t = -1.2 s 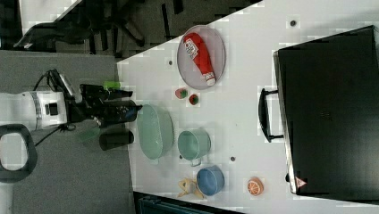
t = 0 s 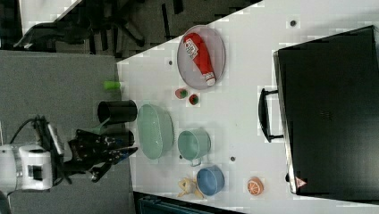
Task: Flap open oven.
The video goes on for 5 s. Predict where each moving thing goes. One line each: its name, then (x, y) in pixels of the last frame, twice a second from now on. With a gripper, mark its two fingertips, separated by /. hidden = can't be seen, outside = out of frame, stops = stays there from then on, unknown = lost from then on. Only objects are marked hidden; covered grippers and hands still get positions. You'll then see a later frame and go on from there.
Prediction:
robot gripper: (137, 148)/(129, 141) (173, 145)/(166, 139) (206, 141)/(200, 137) (232, 134)/(226, 132) (258, 126)/(251, 127) (278, 120)/(272, 123) (278, 119)/(273, 121) (270, 119)/(265, 121) (261, 119)/(257, 121) (256, 117)/(252, 119) (251, 113)/(247, 115)

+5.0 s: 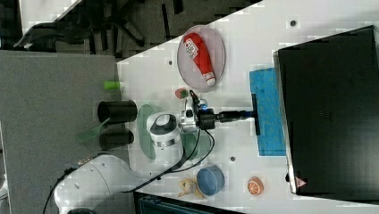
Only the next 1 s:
robot gripper: (255, 114)/(251, 115) (205, 107)/(201, 106) (158, 102)/(155, 97)

